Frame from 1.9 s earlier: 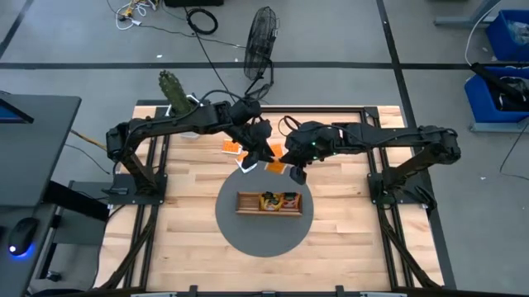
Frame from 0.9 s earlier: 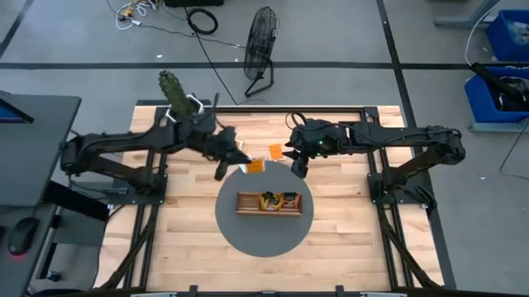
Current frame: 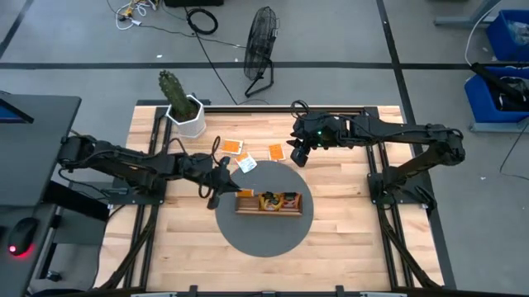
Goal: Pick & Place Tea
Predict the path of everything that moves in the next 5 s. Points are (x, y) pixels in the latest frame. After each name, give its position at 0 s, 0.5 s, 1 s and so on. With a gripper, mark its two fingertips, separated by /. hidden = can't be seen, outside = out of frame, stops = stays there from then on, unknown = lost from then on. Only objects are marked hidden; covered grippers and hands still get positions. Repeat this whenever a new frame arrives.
robot's left gripper: (241, 190)/(241, 190) (243, 193)/(243, 193) (245, 190)/(245, 191) (245, 187)/(245, 193) (238, 163)/(240, 168) (223, 149)/(226, 153) (228, 152)/(229, 161) (234, 146)/(235, 158) (237, 147)/(238, 155) (235, 153)/(235, 154) (234, 148)/(234, 148)

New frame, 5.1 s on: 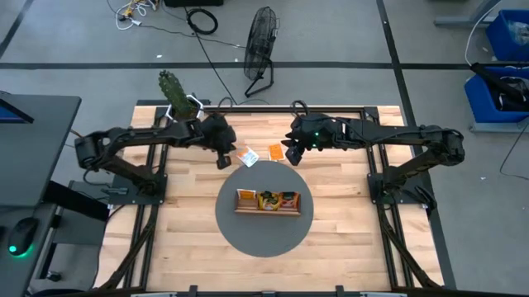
orange and white tea packet: hidden hidden hidden (239, 142) (239, 143) (241, 146) (248, 151) (248, 158) (249, 161) (249, 163) (244, 173)
robot's left gripper: (235, 149)/(235, 149) (237, 148)/(237, 148) (232, 142)/(232, 142) (228, 138)/(228, 138) (228, 141)/(228, 141) (227, 141)/(227, 141) (226, 139)/(226, 140) (232, 143)/(232, 153) (241, 153)/(241, 162) (245, 158)/(245, 161) (241, 164)/(241, 165)
robot's right gripper: (282, 142)/(286, 136) (273, 143)/(277, 137) (266, 146)/(268, 140) (255, 146)/(256, 138) (249, 152)/(252, 139) (243, 153)/(244, 147) (251, 153)/(251, 153) (254, 161)/(254, 161) (254, 163)/(254, 163) (254, 166)/(254, 166) (267, 164)/(268, 159)

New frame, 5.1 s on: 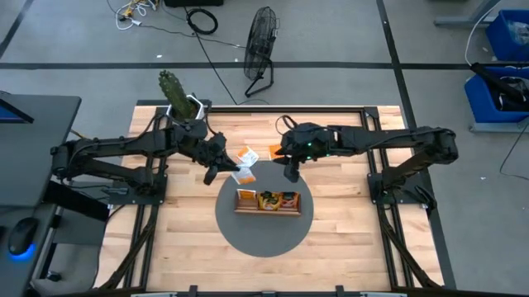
orange and white tea packet: (243, 175) (241, 188) (244, 193) (246, 196) stops
robot's left gripper: (239, 169)/(239, 169) (237, 181)/(237, 181) (243, 189)/(243, 189) (245, 193)/(245, 193) (246, 192)/(246, 193) (246, 189)/(246, 196) (243, 170)/(244, 178) (240, 151)/(242, 161) (248, 155)/(249, 168) (249, 160)/(249, 172) (249, 160)/(249, 169)
robot's right gripper: (272, 162)/(274, 156) (284, 146)/(289, 138) (285, 143)/(289, 135) (285, 143)/(289, 135) (285, 142)/(290, 134) (285, 142)/(290, 134) (285, 142)/(289, 133) (285, 142)/(290, 134) (282, 147)/(287, 139) stops

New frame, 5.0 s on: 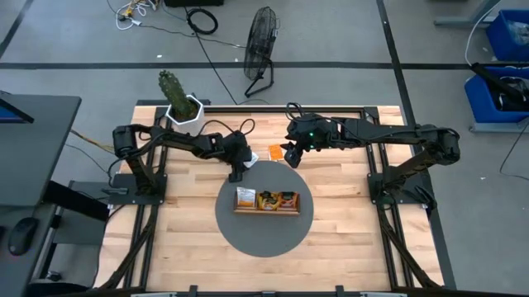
orange and white tea packet: (248, 156) (247, 156) (248, 154) (258, 148) (256, 139) (254, 141) (255, 143) (257, 145) (262, 150) (261, 151) (259, 159)
robot's left gripper: (249, 160)/(249, 169) (248, 163)/(248, 166) (247, 163)/(247, 163) (257, 151)/(257, 151) (249, 136)/(249, 136) (246, 142)/(246, 142) (243, 141)/(243, 141) (245, 134)/(245, 135) (241, 128)/(241, 136) (256, 139)/(256, 151) (257, 148)/(257, 149)
robot's right gripper: (281, 146)/(285, 138) (281, 145)/(285, 138) (281, 145)/(285, 138) (280, 148)/(284, 139) (275, 150)/(279, 140) (266, 142)/(269, 133) (260, 147)/(260, 141) (259, 145)/(259, 145) (266, 150)/(266, 150) (264, 153)/(264, 153) (265, 154)/(265, 154)

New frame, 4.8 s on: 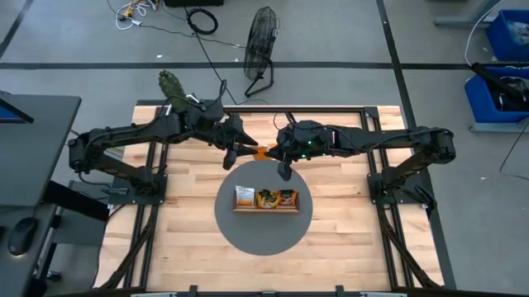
orange and white tea packet: (261, 153) (254, 167) (248, 180) (246, 188) (245, 194) (244, 201) stops
robot's left gripper: (257, 144)/(257, 152) (254, 150)/(254, 150) (245, 169)/(245, 169) (241, 175)/(241, 175) (242, 183)/(242, 183) (245, 196)/(245, 196) (245, 195)/(245, 195) (243, 189)/(244, 196) (240, 165)/(242, 172) (236, 158)/(239, 165) (236, 157)/(239, 164)
robot's right gripper: (265, 154)/(265, 154) (265, 155)/(266, 154) (275, 143)/(279, 134) (277, 133)/(283, 123) (283, 119)/(289, 110) (284, 117)/(291, 109) (285, 116)/(291, 107) (284, 117)/(291, 109) (282, 148)/(283, 138) (282, 163)/(280, 153) (284, 163)/(283, 155)

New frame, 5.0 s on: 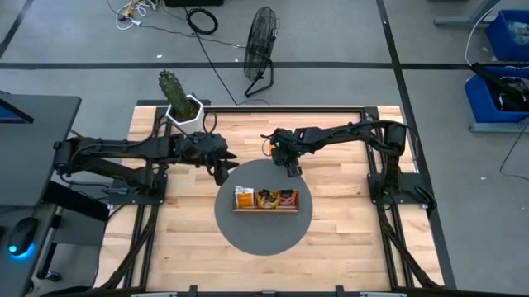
orange and white tea packet: (275, 151) (275, 151) (276, 150) (276, 148) (268, 148) (262, 152) (259, 160) (258, 162) (257, 163) (253, 163) (250, 163)
robot's left gripper: (236, 157)/(239, 164) (236, 157)/(239, 164) (236, 157)/(239, 164) (236, 157)/(239, 163) (245, 147)/(247, 155) (246, 142)/(248, 150) (249, 149)/(249, 159) (247, 156)/(246, 165) (247, 156)/(246, 166) (249, 158)/(249, 163) (247, 156)/(247, 156)
robot's right gripper: (284, 163)/(283, 155) (284, 162)/(283, 155) (282, 158)/(282, 157) (285, 149)/(285, 148) (279, 150)/(279, 150) (271, 154)/(271, 154) (266, 161)/(266, 161) (266, 163)/(266, 163) (262, 164)/(262, 164) (260, 163)/(260, 163) (261, 154)/(262, 150)

